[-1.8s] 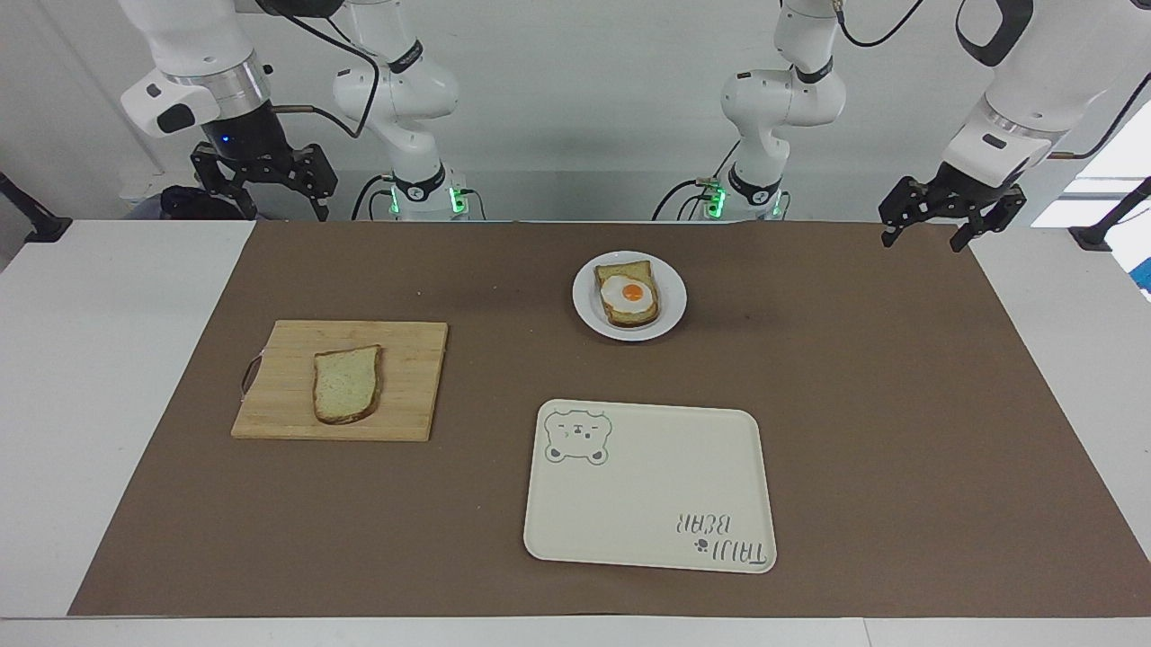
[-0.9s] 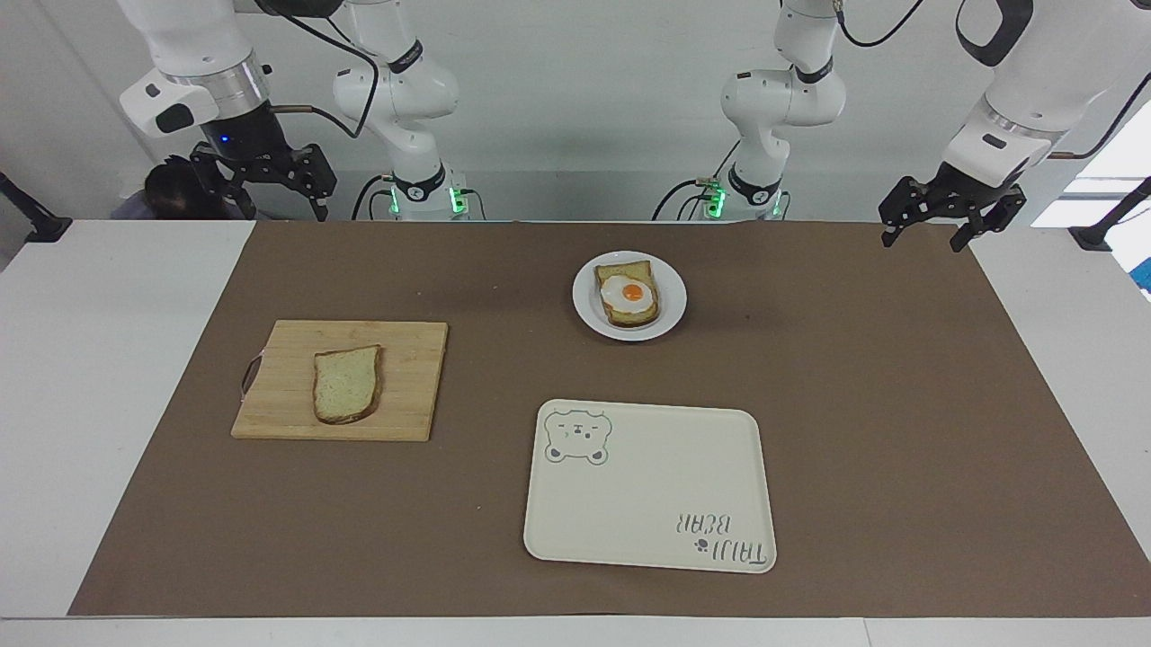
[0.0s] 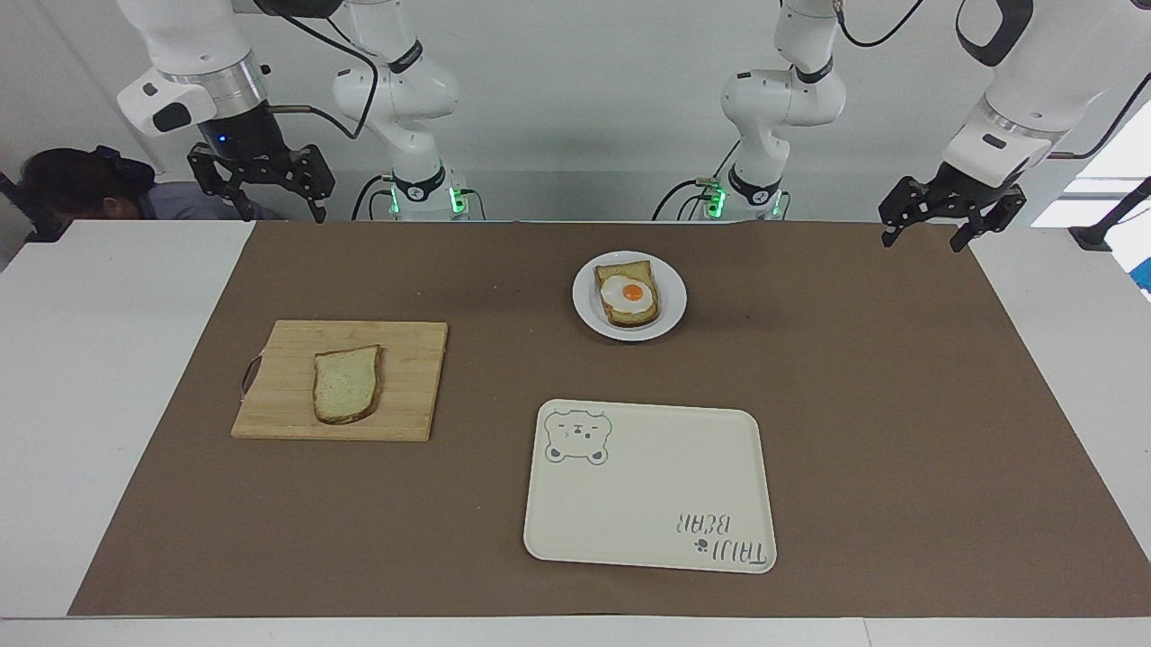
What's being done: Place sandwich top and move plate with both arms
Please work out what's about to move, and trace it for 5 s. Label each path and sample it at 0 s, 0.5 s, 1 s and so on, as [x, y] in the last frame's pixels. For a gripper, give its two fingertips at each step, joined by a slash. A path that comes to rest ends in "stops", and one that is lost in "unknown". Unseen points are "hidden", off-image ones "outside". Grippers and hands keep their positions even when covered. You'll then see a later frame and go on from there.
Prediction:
robot's right gripper: [251, 216]/[318, 218] [250, 218]/[316, 219] [245, 220]/[311, 222] [228, 225]/[294, 227] [241, 270]/[303, 272] [250, 326]/[311, 325] [267, 365]/[323, 364] [281, 395]/[332, 395] [285, 392]/[334, 390] [311, 392]/[334, 390] [318, 391]/[327, 390]

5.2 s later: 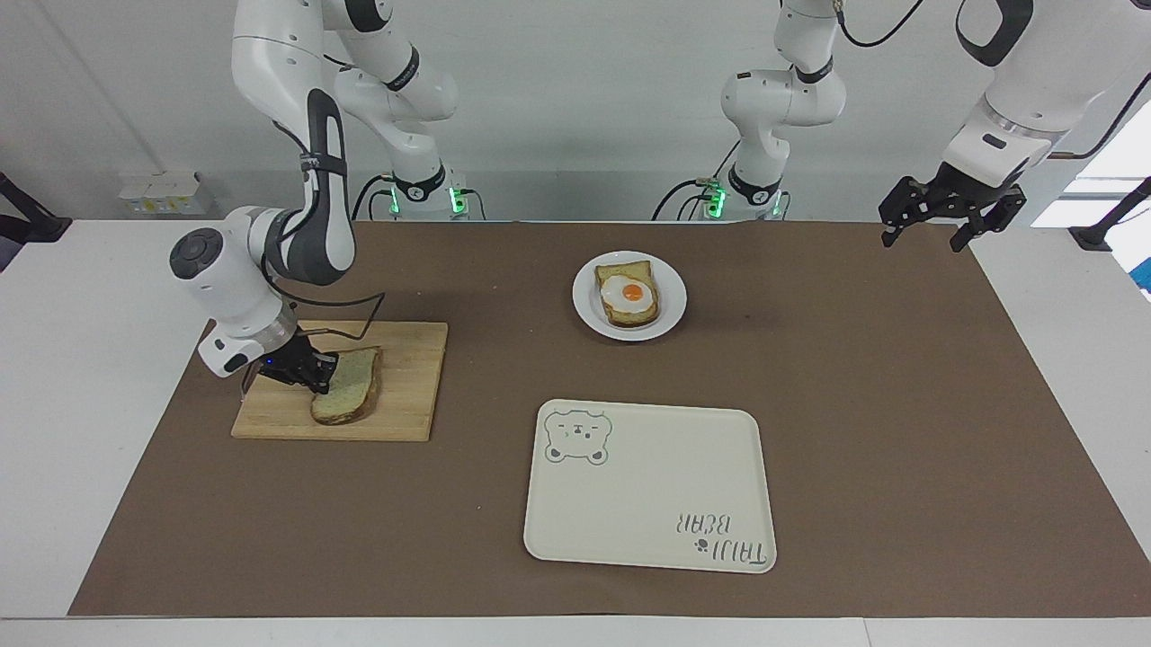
plain bread slice: [343, 385] [343, 385] [344, 383] [363, 353] [437, 312] [548, 297] [630, 289] [635, 289] [630, 294] stops
robot's right gripper: [319, 391]/[324, 390] [320, 391]/[324, 390] [320, 391]/[324, 390] [326, 351]/[330, 350] [405, 316]/[409, 315] [525, 295]/[529, 294] [618, 284]/[622, 283] [612, 289]/[616, 288] [607, 295]/[611, 295] [589, 302]/[619, 298] [495, 328]/[547, 329]

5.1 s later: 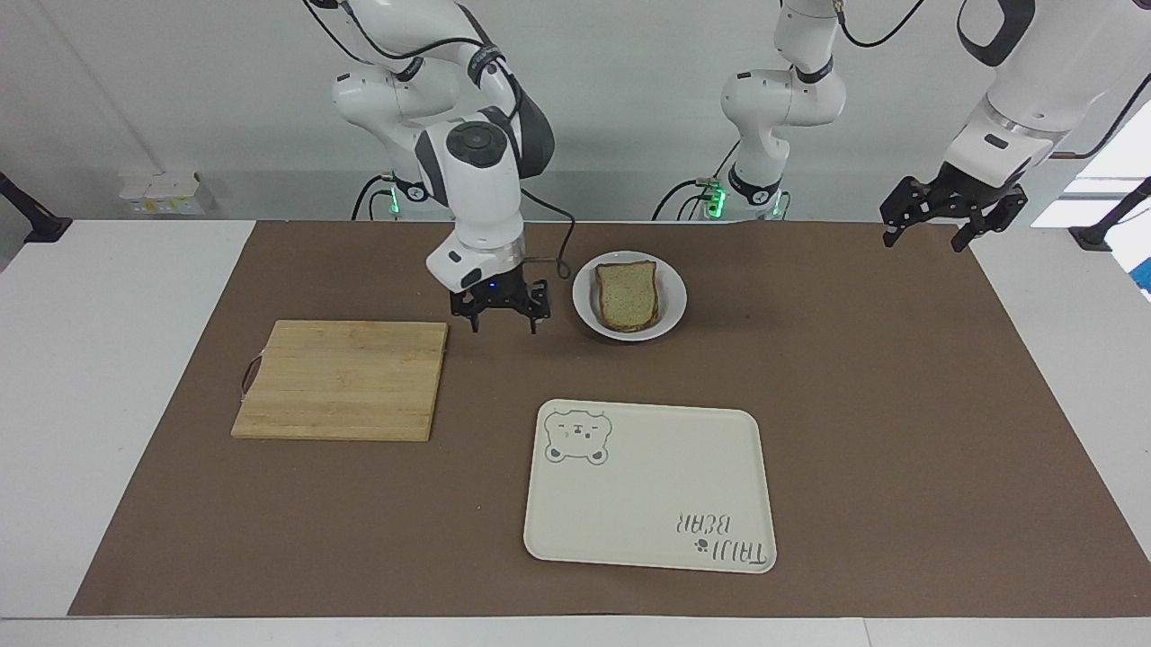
plain bread slice: [626, 295] [626, 295] [626, 295] [626, 295] [626, 295] [626, 295] [626, 295] [626, 295] [624, 294] [619, 293] [612, 272]
robot's left gripper: [891, 242]/[955, 246] [891, 242]/[955, 246] [891, 242]/[955, 246] [875, 234]/[939, 241] [814, 258]/[867, 274] [761, 274]/[800, 298] [705, 281]/[736, 305] [663, 280]/[688, 300] [662, 282]/[680, 295] [652, 286]/[664, 295] [652, 290]/[656, 293]
robot's right gripper: [478, 328]/[531, 330] [417, 303]/[476, 307] [368, 265]/[429, 273] [289, 224]/[351, 238] [242, 212]/[308, 220] stops

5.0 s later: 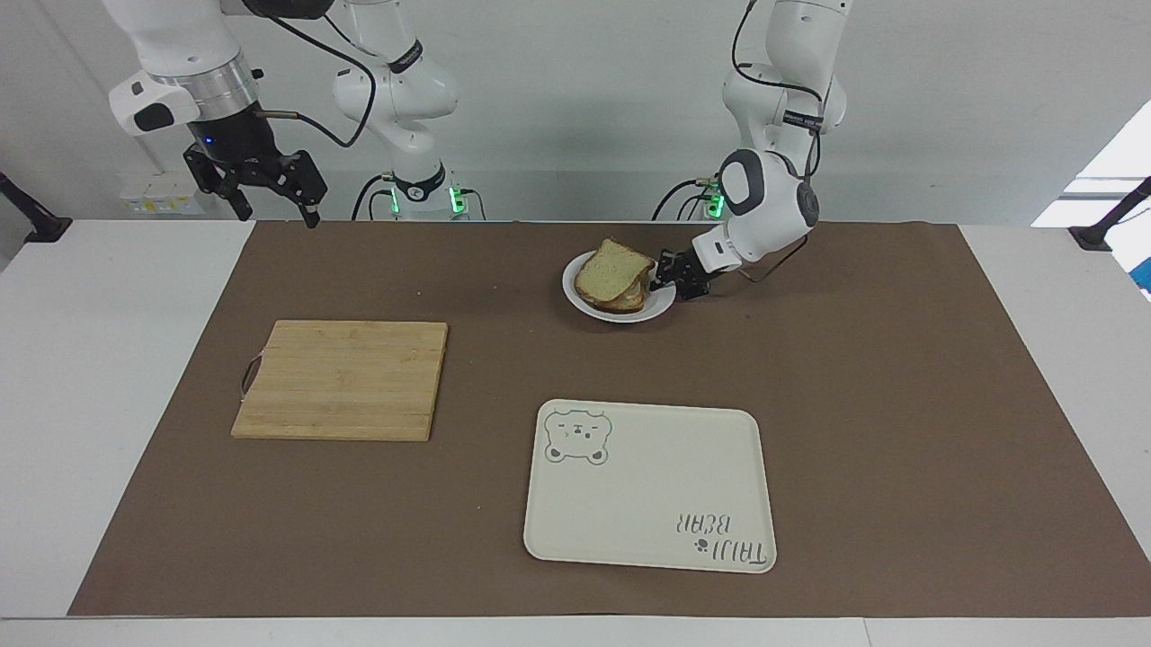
plain bread slice: [611, 271] [615, 279] [628, 298] [643, 332] [651, 378] [646, 449] [646, 466] [644, 480] [636, 483] stops
white round plate: [619, 286] [625, 293] [641, 311] [656, 345] [665, 390] [662, 458] [662, 475] [660, 489] [647, 494] stops
toast with fried egg: [617, 284] [625, 292] [641, 307] [656, 340] [663, 385] [658, 452] [656, 467] [655, 480] [643, 485] stops
robot's left gripper: [652, 291]/[656, 293] [668, 302]/[671, 303] [691, 315]/[693, 317] [699, 340]/[701, 342] [710, 380]/[712, 381] [705, 440]/[708, 441] [704, 466]/[706, 466] [711, 462]/[727, 463] [781, 422]/[816, 426] [850, 366]/[906, 371] [887, 285]/[951, 290]

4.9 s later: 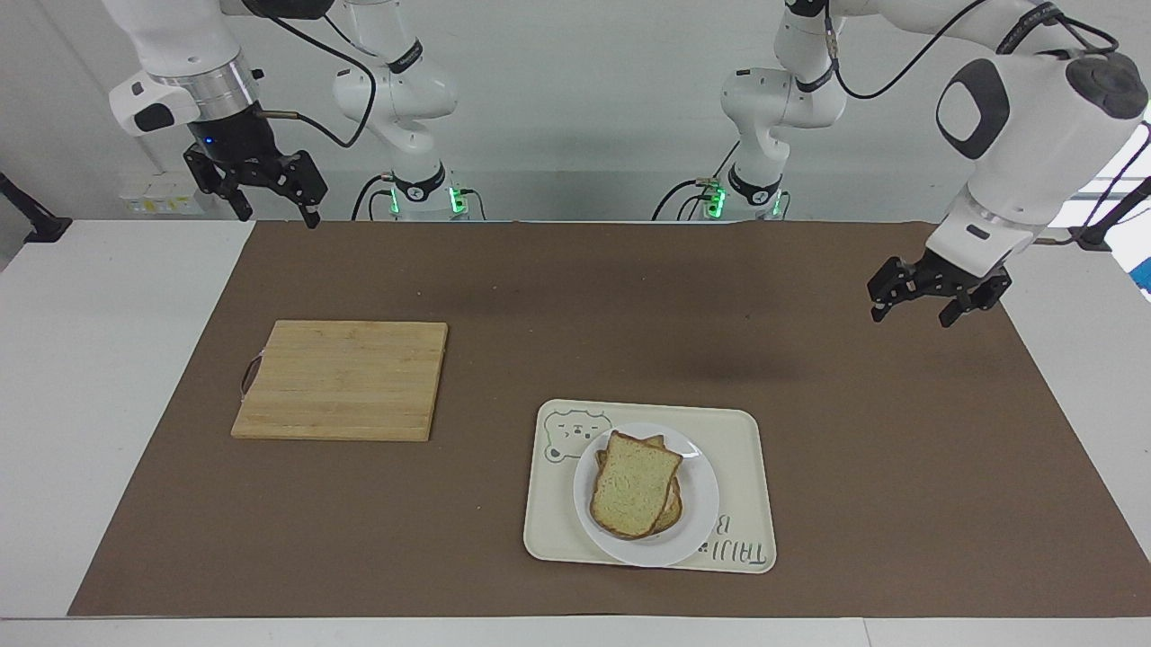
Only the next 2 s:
robot's left gripper: [881, 310]/[944, 315] [887, 241]/[951, 248] [890, 239]/[954, 245] [895, 240]/[958, 243] [903, 240]/[967, 242]

